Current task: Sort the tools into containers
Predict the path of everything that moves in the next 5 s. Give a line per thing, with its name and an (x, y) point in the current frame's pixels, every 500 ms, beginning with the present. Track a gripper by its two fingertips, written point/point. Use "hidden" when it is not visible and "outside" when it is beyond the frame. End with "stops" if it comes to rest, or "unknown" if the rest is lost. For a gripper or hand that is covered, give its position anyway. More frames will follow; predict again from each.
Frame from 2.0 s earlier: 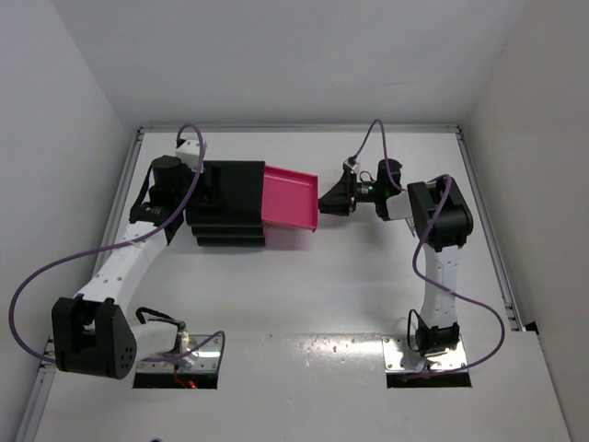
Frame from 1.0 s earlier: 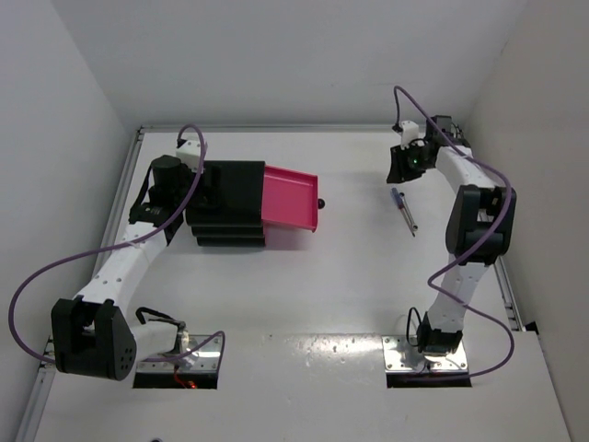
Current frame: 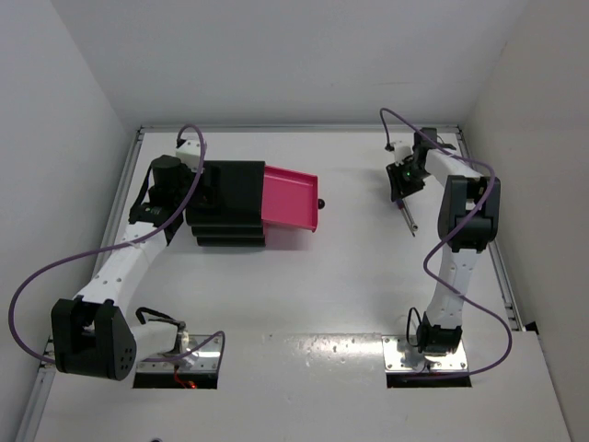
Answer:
purple-handled screwdriver: (403, 211) (402, 210) (390, 200) (352, 182) (314, 178) (293, 187) (285, 196) (287, 200) (291, 201) (294, 200) (296, 199)
robot's right gripper: (393, 200)/(400, 197) (391, 202)/(396, 200) (384, 203)/(387, 202) (352, 158)/(355, 157) (299, 162)/(301, 161) (285, 173)/(286, 171) (273, 185)/(275, 183) (273, 188)/(275, 186) (271, 193)/(279, 186) (306, 146)/(314, 142) (343, 191)/(343, 203)

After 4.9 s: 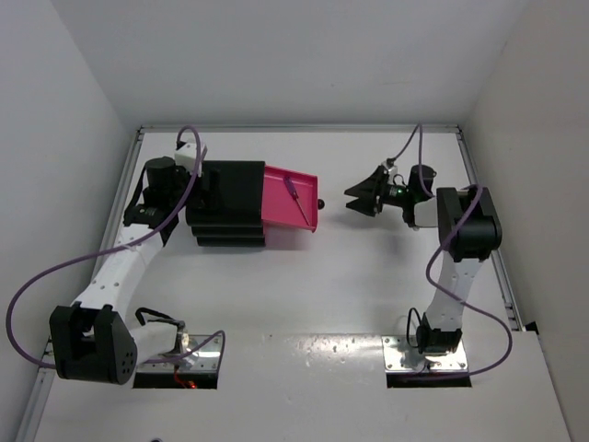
purple-handled screwdriver: (296, 199) (296, 199) (296, 199) (295, 199) (294, 195) (285, 195) (267, 194) (258, 194) hidden hidden hidden
pink drawer with black knob: (291, 198) (291, 198) (291, 198) (289, 198) (286, 195) (277, 195) (260, 194) (246, 193) (240, 192) stops
robot's left gripper: (188, 182)/(219, 190) (188, 182)/(218, 191) (188, 182)/(218, 191) (188, 181)/(218, 190) (187, 181)/(218, 190) (188, 181)/(219, 190) (190, 182)/(220, 190) (196, 182)/(225, 191) (197, 180)/(226, 190) (185, 182)/(217, 193) (119, 193)/(155, 191)
robot's right gripper: (344, 192)/(345, 204) (331, 198)/(330, 212) (319, 200)/(318, 214) (318, 201)/(317, 208) (319, 193)/(319, 199) (310, 193)/(310, 199) (292, 191)/(292, 196) (278, 190)/(278, 193) (272, 190)/(272, 194) (286, 182)/(285, 187) (329, 158)/(341, 157)

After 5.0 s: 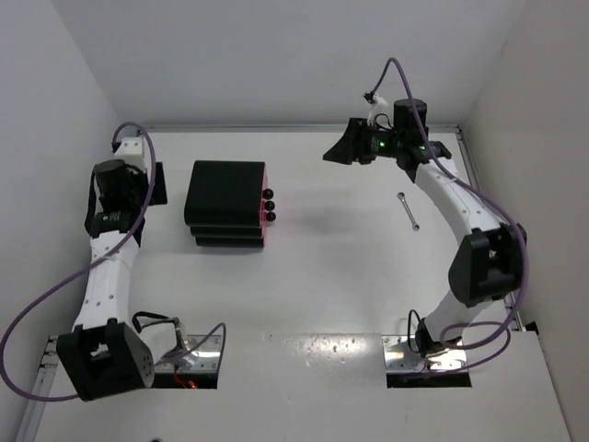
pink drawer with black knob: (240, 192) (240, 192) (247, 193) (266, 193) (290, 195) (308, 195) (317, 196) stops
black drawer cabinet: (227, 203) (227, 203) (234, 204) (253, 204) (277, 206) (296, 206) (304, 207) stops
robot's left gripper: (122, 187)/(158, 186) (140, 227)/(169, 226) (168, 226)/(194, 229) (195, 217)/(219, 223) (220, 217)/(245, 224) (235, 212)/(259, 219) (234, 206)/(258, 213) (179, 170)/(210, 176) (174, 185)/(205, 189) (173, 190)/(203, 192) (173, 193)/(202, 194)
robot's right gripper: (326, 156)/(337, 155) (369, 184)/(382, 186) (369, 183)/(382, 186) (369, 184)/(381, 187) (371, 184)/(384, 187) (378, 184)/(392, 187) (387, 191)/(400, 193) (409, 186)/(420, 183) (412, 204)/(425, 201) (404, 212)/(418, 210) (402, 213)/(410, 211)

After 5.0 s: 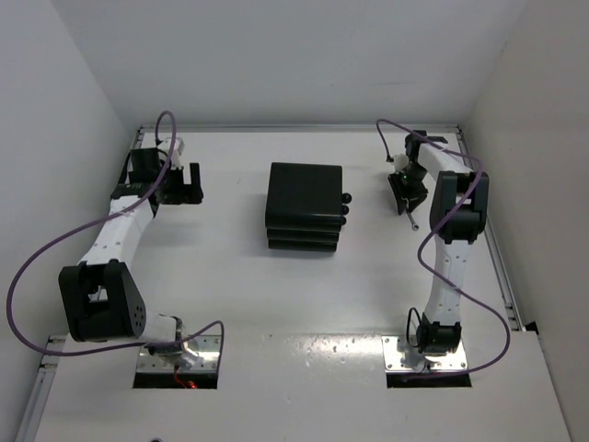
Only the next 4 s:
silver wrench: (408, 211) (407, 211) (407, 203) (408, 182) (359, 172) (314, 180) (311, 186) stops
robot's right gripper: (402, 213)/(410, 211) (404, 213)/(411, 212) (408, 213)/(410, 212) (409, 194)/(410, 194) (352, 176)/(354, 175) (314, 181)/(315, 180) (311, 187)/(312, 186) (306, 189)/(315, 179) (377, 159)/(397, 149)

